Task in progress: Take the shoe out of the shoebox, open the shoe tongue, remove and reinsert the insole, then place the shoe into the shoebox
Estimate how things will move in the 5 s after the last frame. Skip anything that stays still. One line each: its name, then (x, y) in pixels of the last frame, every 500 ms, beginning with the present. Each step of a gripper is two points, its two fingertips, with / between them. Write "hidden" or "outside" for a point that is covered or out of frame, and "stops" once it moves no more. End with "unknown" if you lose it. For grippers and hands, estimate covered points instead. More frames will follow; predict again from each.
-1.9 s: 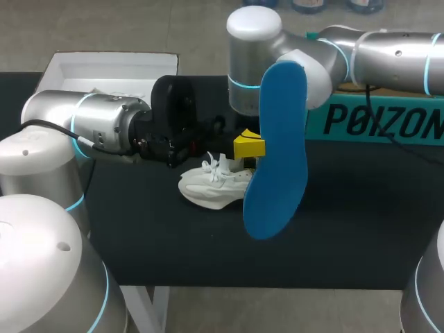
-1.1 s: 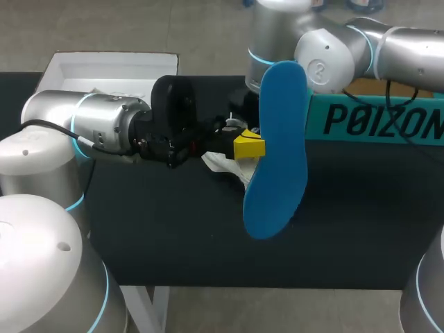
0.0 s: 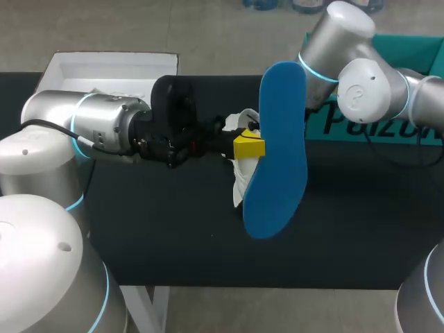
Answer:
blue and black insole: (278, 153) (278, 153) (278, 153) (278, 153) (278, 153) (273, 130) (268, 116) (275, 104) (269, 108) (262, 112) (262, 112)
robot's left gripper: (264, 145)/(264, 145) (264, 145)/(264, 145) (264, 145)/(264, 145) (264, 145)/(264, 145) (264, 145)/(264, 145) (259, 129)/(259, 129) (252, 119)/(252, 119) (249, 97)/(249, 97) (251, 96)/(251, 96) (241, 106)/(241, 106) (248, 114)/(248, 114)
robot's right gripper: (257, 159)/(259, 159) (258, 158)/(260, 158) (256, 161)/(261, 162) (250, 142)/(273, 146) (249, 139)/(274, 145) (269, 97)/(288, 118) (279, 87)/(292, 113) (285, 91)/(296, 119) (292, 88)/(298, 119) (299, 64)/(301, 95) (290, 69)/(292, 94)

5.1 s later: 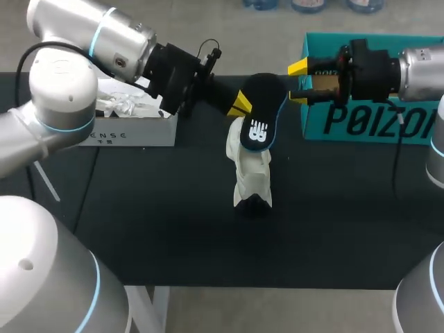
blue and black insole: (263, 112) (280, 99) (282, 106) (279, 109) (275, 111) (271, 113) (267, 115) (265, 113) (264, 113) (267, 111) (277, 105)
robot's left gripper: (249, 112)/(249, 112) (268, 99)/(268, 99) (271, 105)/(271, 105) (267, 111)/(267, 111) (266, 111)/(262, 116) (262, 77)/(231, 100) (268, 62)/(229, 77) (276, 61)/(232, 68) (291, 55)/(247, 58) (295, 51)/(252, 56) (283, 51)/(244, 64)
robot's right gripper: (288, 72)/(289, 94) (281, 77)/(282, 92) (282, 80)/(283, 92) (284, 87)/(285, 93) (283, 89)/(283, 91) (279, 97)/(280, 98) (275, 92)/(275, 94) (271, 88)/(271, 90) (272, 89)/(272, 91) (274, 88)/(274, 90) (288, 81)/(288, 83)

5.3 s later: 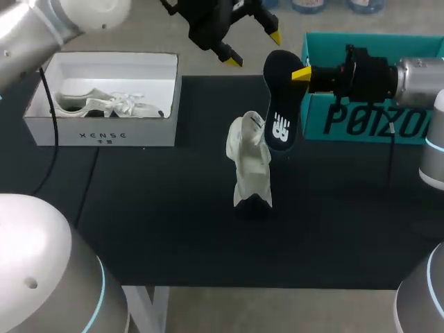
blue and black insole: (283, 101) (282, 95) (281, 89) (281, 91) (281, 94) (281, 96) (282, 99) (280, 101) (277, 107) (276, 111) (277, 117)
robot's left gripper: (278, 44)/(244, 64) (284, 50)/(261, 78) (281, 55)/(275, 76) (279, 67)/(279, 75) (280, 71)/(279, 85) (278, 73)/(277, 80) (281, 79)/(281, 80) (279, 82)/(279, 83) (276, 89)/(276, 90) (273, 93)/(273, 95) (274, 98)/(274, 100)
robot's right gripper: (292, 77)/(292, 79) (297, 64)/(296, 66) (289, 62)/(289, 64) (288, 66)/(288, 68) (288, 69)/(287, 71) (288, 72)/(288, 74) (288, 74)/(288, 76) (312, 72)/(317, 95) (317, 83)/(329, 111) (371, 54)/(383, 80) (383, 52)/(395, 79)

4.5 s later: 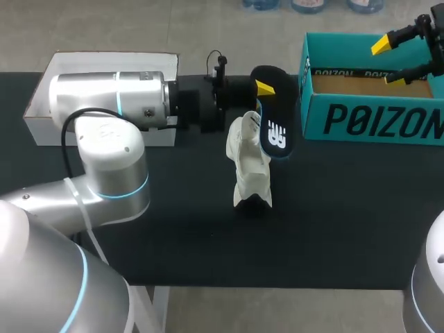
blue and black insole: (276, 111) (277, 117) (279, 134) (274, 157) (263, 173) (263, 180) (263, 179) (259, 171) (258, 168) (254, 164) (253, 163)
robot's left gripper: (273, 93)/(273, 95) (274, 98)/(274, 100) (278, 112)/(277, 113) (267, 147)/(266, 148) (261, 159)/(260, 160) (257, 168)/(256, 170) (258, 168)/(257, 170) (253, 166)/(253, 167) (251, 166)/(250, 167) (249, 163)/(248, 165) (248, 160)/(247, 161)
robot's right gripper: (371, 54)/(383, 80) (383, 52)/(395, 79) stops

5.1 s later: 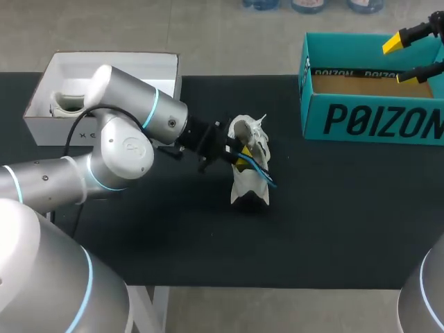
blue and black insole: (253, 163) (256, 163) (259, 162) (262, 155) (263, 154) (260, 156) (255, 157) stops
robot's left gripper: (249, 159)/(248, 160) (259, 150)/(248, 171) (252, 163)/(251, 164) (252, 153)/(252, 153) (255, 153)/(255, 153) (254, 158)/(254, 158) (247, 156)/(247, 157) (247, 157)/(246, 157) (254, 157)/(251, 165) (248, 161)/(248, 161) (249, 150)/(246, 160)

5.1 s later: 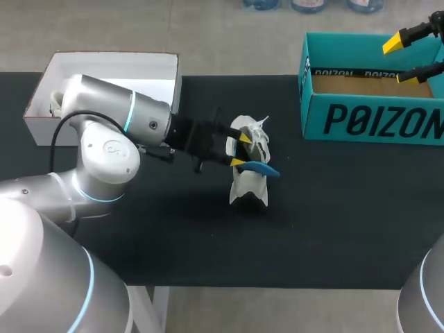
white sneaker: (248, 164) (248, 164) (248, 164) (248, 164) (248, 164) (248, 162) (246, 158) (245, 155) stops
robot's left gripper: (250, 147)/(245, 160) (238, 127)/(232, 144) (247, 117)/(240, 131) (252, 124)/(246, 133) (249, 121)/(249, 121) (245, 116)/(245, 116) (243, 108)/(243, 108) (242, 107)/(242, 107) (249, 100)/(239, 120) (240, 116)/(226, 134) (241, 141)/(230, 150)

